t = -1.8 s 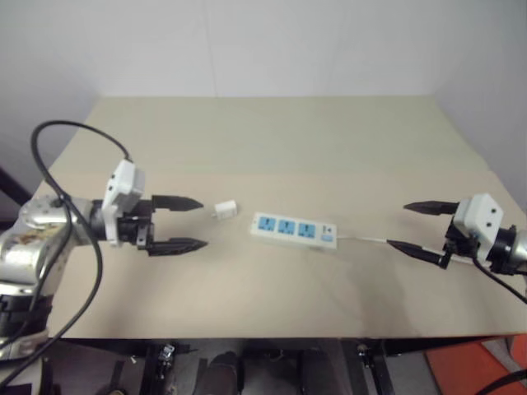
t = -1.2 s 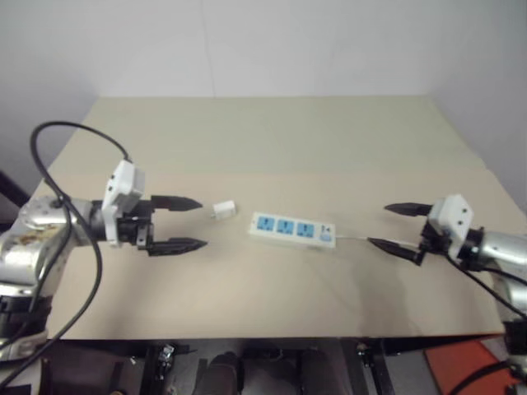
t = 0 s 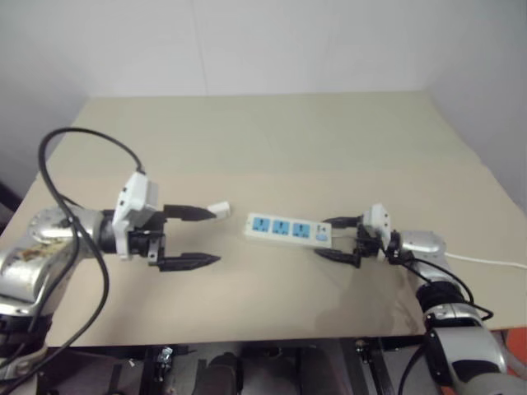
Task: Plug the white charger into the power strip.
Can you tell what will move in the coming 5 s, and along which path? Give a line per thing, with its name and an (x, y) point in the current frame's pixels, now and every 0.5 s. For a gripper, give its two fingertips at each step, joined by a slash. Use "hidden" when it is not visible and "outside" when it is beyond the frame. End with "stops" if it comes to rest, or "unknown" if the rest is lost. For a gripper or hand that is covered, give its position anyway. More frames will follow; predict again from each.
white charger: (218, 211) (218, 211) (218, 211) (213, 212) (208, 214) (207, 214) (207, 214) (207, 214) (216, 199) (249, 176) (254, 216)
white power strip with blue sockets: (288, 230) (286, 231) (280, 244) (258, 262) (249, 264) (248, 263) (248, 262) (249, 261) (249, 263) (252, 267) (254, 267)
left gripper: (217, 216)/(221, 258) (217, 216)/(221, 259) (222, 203)/(228, 245) (236, 175)/(243, 213) (228, 174)/(235, 205) (220, 188)/(227, 213) (219, 197)/(226, 221) (217, 204)/(221, 222) (226, 193)/(231, 209) (257, 152)/(263, 168) (263, 197)/(265, 213)
right gripper: (320, 221)/(314, 250) (321, 224)/(312, 252) (315, 233)/(310, 265) (294, 247)/(290, 281) (285, 249)/(281, 283) (284, 249)/(280, 282) (284, 248)/(278, 281) (285, 248)/(279, 281) (285, 248)/(280, 281) (289, 250)/(285, 285) (291, 251)/(286, 285)

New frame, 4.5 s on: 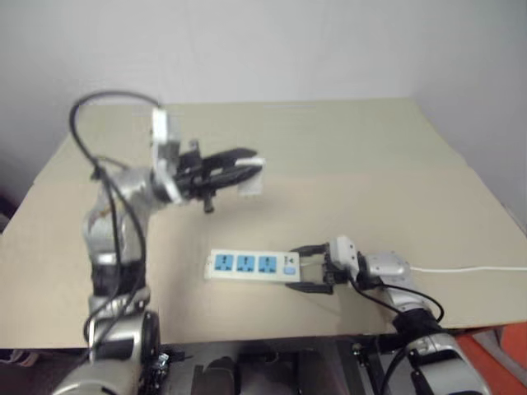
white charger: (249, 176) (254, 216) (262, 242) (268, 250) (274, 258) (276, 260) (276, 263) (274, 267) stops
left gripper: (257, 152)/(263, 168) (263, 197)/(265, 213) (272, 225)/(272, 240) (278, 234)/(278, 248) (283, 242)/(283, 256) (285, 244)/(285, 258) (286, 248)/(286, 262) (284, 252)/(284, 266) (282, 256)/(282, 270) (273, 251)/(272, 279) (259, 240)/(259, 280)
right gripper: (289, 250)/(285, 285) (291, 251)/(286, 285) (292, 251)/(288, 285) (293, 253)/(289, 287) (295, 254)/(291, 288) (295, 254)/(291, 288) (295, 254)/(291, 288) (294, 256)/(289, 289) (292, 257)/(288, 290) (293, 257)/(288, 290) (296, 258)/(291, 294)

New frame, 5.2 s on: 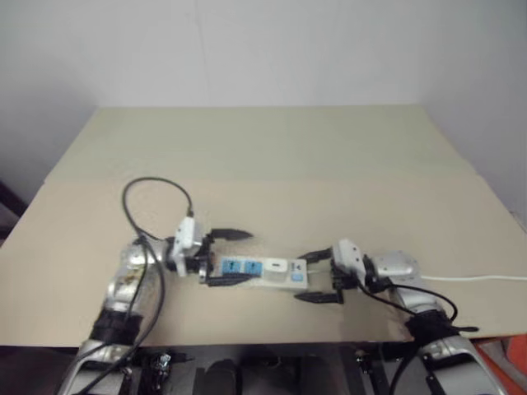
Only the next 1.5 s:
left gripper: (254, 235)/(254, 276) (187, 239)/(194, 283) (176, 239)/(183, 282) (178, 237)/(185, 280)
right gripper: (297, 258)/(293, 296) (373, 242)/(373, 286) (387, 247)/(386, 290) (387, 251)/(383, 293)

